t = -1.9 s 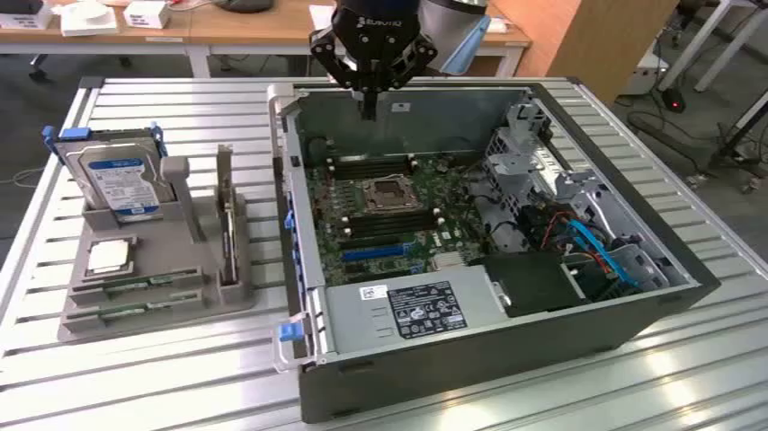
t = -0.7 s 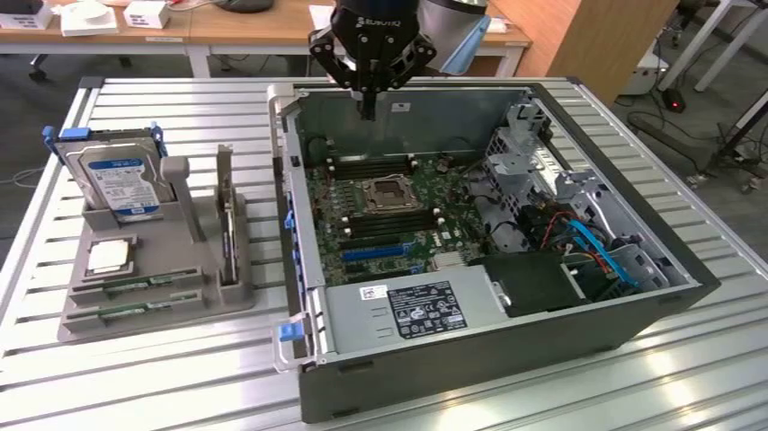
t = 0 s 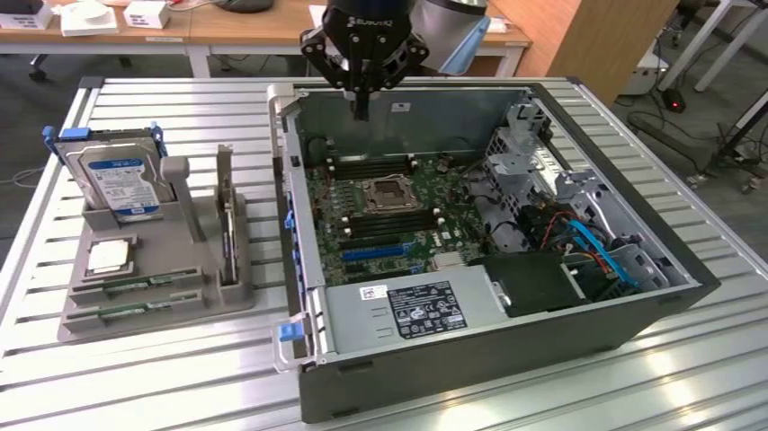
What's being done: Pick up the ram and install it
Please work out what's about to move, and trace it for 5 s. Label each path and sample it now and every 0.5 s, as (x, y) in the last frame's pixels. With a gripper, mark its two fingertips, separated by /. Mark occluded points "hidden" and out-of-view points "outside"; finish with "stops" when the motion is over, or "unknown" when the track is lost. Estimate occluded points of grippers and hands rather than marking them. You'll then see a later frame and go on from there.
gripper: (358, 115)/(358, 115) (349, 116)/(349, 116) (338, 116)/(338, 116) (326, 117)/(326, 117) (314, 117)/(314, 117) (301, 118)/(301, 118) (289, 119)/(289, 119) (277, 119)/(277, 119) (267, 120)/(267, 120) (255, 120)/(255, 120) (241, 121)/(241, 121)

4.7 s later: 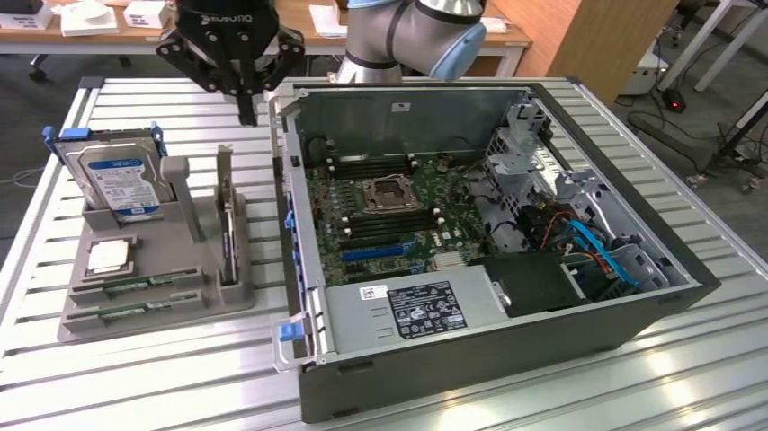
gripper: (249, 120)/(249, 120) (236, 121)/(236, 121) (223, 122)/(223, 122) (210, 122)/(210, 122) (199, 123)/(199, 123) (190, 123)/(190, 123) (178, 124)/(178, 124) (165, 125)/(165, 125) (151, 125)/(151, 125) (139, 126)/(139, 126) (133, 126)/(133, 126)

